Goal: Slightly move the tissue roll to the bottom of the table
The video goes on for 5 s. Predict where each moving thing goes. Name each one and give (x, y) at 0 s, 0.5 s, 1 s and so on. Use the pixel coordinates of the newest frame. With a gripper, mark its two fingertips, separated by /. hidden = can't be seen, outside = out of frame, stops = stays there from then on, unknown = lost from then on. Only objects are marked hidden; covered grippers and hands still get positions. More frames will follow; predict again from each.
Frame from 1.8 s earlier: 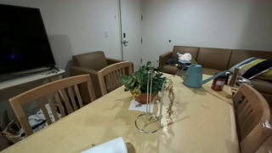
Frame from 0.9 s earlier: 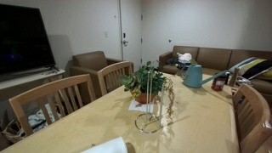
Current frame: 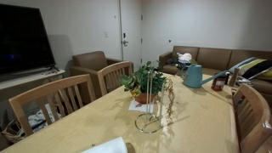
gripper: outside outside outside outside outside/(161, 10) (117, 28)/(136, 43) (113, 31)/(131, 45) (116, 47)/(131, 62) (104, 72)/(115, 88) (98, 87)/(101, 94) (97, 86)/(100, 94)

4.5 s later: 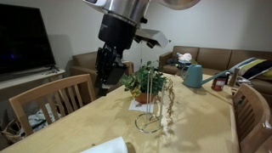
gripper: (98, 86)/(102, 94) (97, 86)/(100, 94) (100, 104)/(100, 105) (103, 119)/(103, 119) (102, 122)/(102, 122) (104, 127)/(104, 127) (106, 140)/(106, 140) (108, 145)/(108, 145) (107, 146)/(107, 147) (109, 151)/(109, 151) outside

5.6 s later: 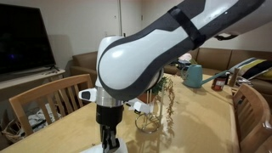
white tissue roll: (105, 151) (105, 151) (105, 151) (105, 151) (105, 151) (104, 151) (102, 151) (101, 151) (101, 151) (110, 151) (122, 151)
gripper: outside (111, 148)/(111, 149) (112, 146)/(112, 147) (114, 148)/(114, 149) (114, 148)/(114, 148) (114, 148)/(114, 148) (114, 147)/(114, 148) (115, 147)/(115, 147) (119, 150)/(119, 150) (130, 151)/(130, 151) outside

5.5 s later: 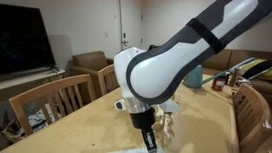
white tissue roll: (134, 151) (135, 151) (148, 151) (163, 151) hidden hidden hidden hidden hidden hidden hidden
gripper: outside outside outside outside outside outside outside outside outside (175, 141)/outside (172, 133)/outside

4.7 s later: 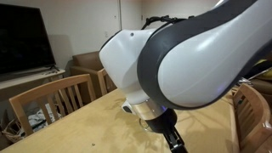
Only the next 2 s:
gripper: (174, 136)/outside (170, 131)/outside (175, 122)/(186, 151) (193, 117)/(200, 148) (210, 116)/(216, 144)

